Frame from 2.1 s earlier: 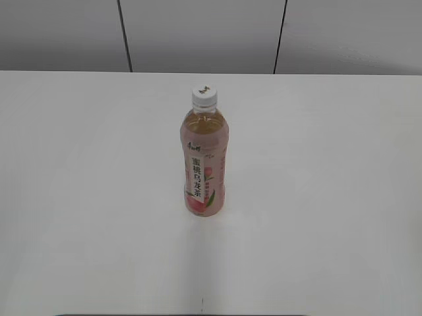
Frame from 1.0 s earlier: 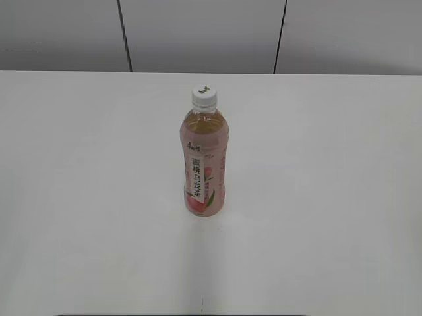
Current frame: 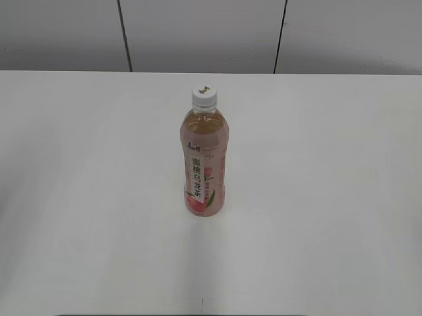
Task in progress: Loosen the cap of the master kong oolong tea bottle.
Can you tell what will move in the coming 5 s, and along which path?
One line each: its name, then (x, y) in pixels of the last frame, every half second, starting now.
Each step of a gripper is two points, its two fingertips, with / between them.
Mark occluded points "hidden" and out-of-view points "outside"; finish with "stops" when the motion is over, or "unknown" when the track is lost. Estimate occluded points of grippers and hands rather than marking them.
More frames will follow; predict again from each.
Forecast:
robot's left gripper: outside outside (38, 137)/(65, 147) (122, 141)/(147, 160) (157, 184)/(177, 207) (175, 156)/(196, 180) (202, 130)/(225, 154) (202, 146)/(224, 168) (203, 146)/(220, 162) (206, 149)/(221, 163) (207, 150)/(221, 165)

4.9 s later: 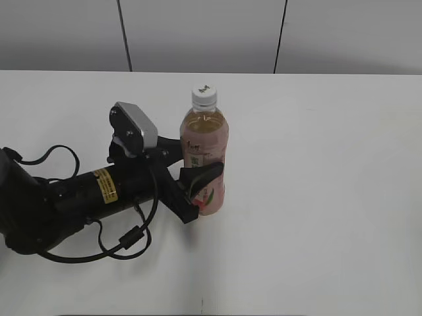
pink-labelled oolong tea bottle: (204, 155) (206, 157) (208, 159) (206, 157) (204, 155) (203, 152) (201, 149) (198, 143) stops
white bottle cap: (204, 95) (206, 96) (208, 98) (208, 96) (209, 95) (216, 94) (220, 95) (220, 92) stops
robot's left gripper: (207, 150)/(221, 164) (208, 151)/(222, 166) (210, 153)/(224, 169) (208, 150)/(222, 166) (205, 147)/(219, 163) (203, 145)/(217, 162) (201, 143)/(215, 161) (196, 137)/(209, 155) stops
robot's right gripper: outside outside outside (310, 98)/(336, 94) (256, 65)/(283, 66) (256, 66)/(283, 66) (237, 67)/(265, 72) (209, 79)/(237, 87) (214, 73)/(241, 79) (213, 85)/(239, 90) (206, 82)/(233, 89)

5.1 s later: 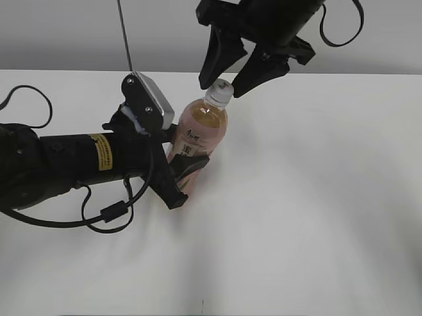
white bottle cap: (220, 91) (221, 92) (219, 92) (217, 91) (208, 88) (218, 91) (220, 91) (220, 93) stops
robot's right gripper: (206, 85)/(232, 92) (210, 94)/(228, 98) (212, 98)/(227, 96) (217, 102)/(221, 91) (213, 99)/(205, 83) (226, 97)/(209, 84) (226, 92)/(208, 85) (230, 98)/(199, 83) (244, 91)/(210, 57) (213, 43)/(240, 33) (218, 45)/(260, 69)

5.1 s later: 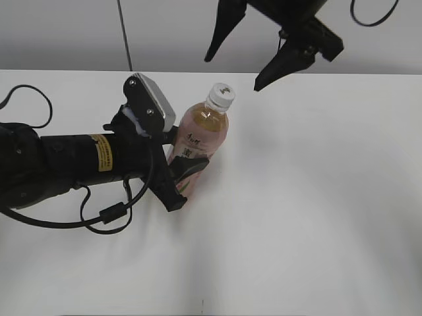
pink-labelled oolong tea bottle: (198, 144) (198, 144) (197, 144) (197, 144) (197, 144) (197, 142) (196, 141) (196, 140) (197, 140) (198, 141) (204, 126)
white bottle cap: (222, 95) (222, 95) (222, 95) (224, 96) (224, 96) (220, 93) (216, 89) (215, 85) (218, 80) (221, 72) (258, 27)
robot's left gripper: (195, 138)/(207, 157) (195, 138)/(207, 157) (195, 138)/(207, 157) (195, 138)/(207, 157) (194, 138)/(207, 156) (193, 136)/(206, 154) (194, 134)/(207, 152) (196, 131)/(209, 149) (198, 130)/(211, 149) (198, 132)/(211, 150) (201, 125)/(215, 142)
robot's right gripper: (212, 60)/(252, 84) (202, 84)/(239, 105) (209, 93)/(228, 104) (210, 98)/(227, 99) (215, 101)/(218, 89) (219, 104)/(209, 88) (214, 106)/(197, 93) (219, 100)/(200, 88) (220, 96)/(201, 85) (223, 90)/(204, 79) (255, 39)/(245, 19)

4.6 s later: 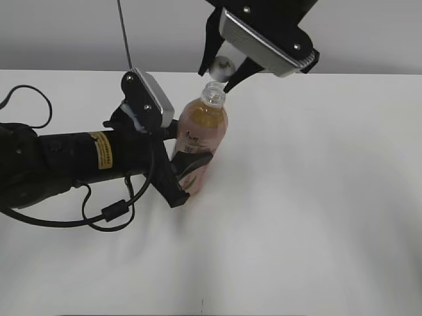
pink-labelled oolong tea bottle: (198, 141) (205, 122) (212, 116) (212, 137) (211, 148) stops
white bottle cap: (222, 68) (267, 17) (322, 100) (319, 163) (307, 181) (300, 187) (298, 190) stops
robot's left gripper: (198, 132)/(211, 151) (204, 115)/(219, 132) (213, 97)/(229, 111) (214, 136)/(228, 149) (213, 140)/(227, 154) (213, 141)/(227, 155) (213, 134)/(231, 152) (211, 141)/(231, 162) (134, 141)/(157, 154) (71, 152)/(96, 151) (24, 143)/(48, 137)
robot's right gripper: (224, 83)/(205, 70) (264, 36)/(259, 17) (320, 119)/(329, 109) (305, 178)/(315, 171) (296, 187)/(307, 181) (292, 188)/(309, 179) (286, 189)/(308, 179) (290, 183)/(312, 173) (294, 187)/(317, 177) stops

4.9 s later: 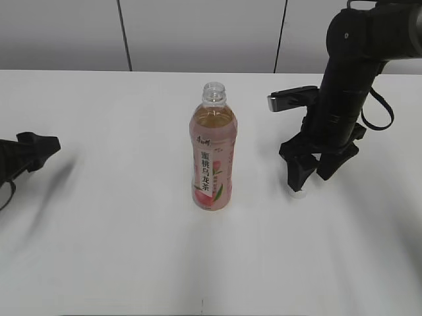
robot's left gripper: (32, 146)/(55, 140) (21, 137)/(49, 134) (68, 95)/(85, 83) (49, 91)/(69, 94) (44, 104)/(57, 125) outside outside outside outside outside outside
robot's right gripper: (295, 188)/(318, 179) (289, 187)/(314, 180) (297, 160)/(322, 152) (297, 160)/(323, 152) (294, 154)/(320, 146) (291, 148)/(316, 140) (299, 161)/(325, 154) (364, 178)/(398, 170) outside outside outside

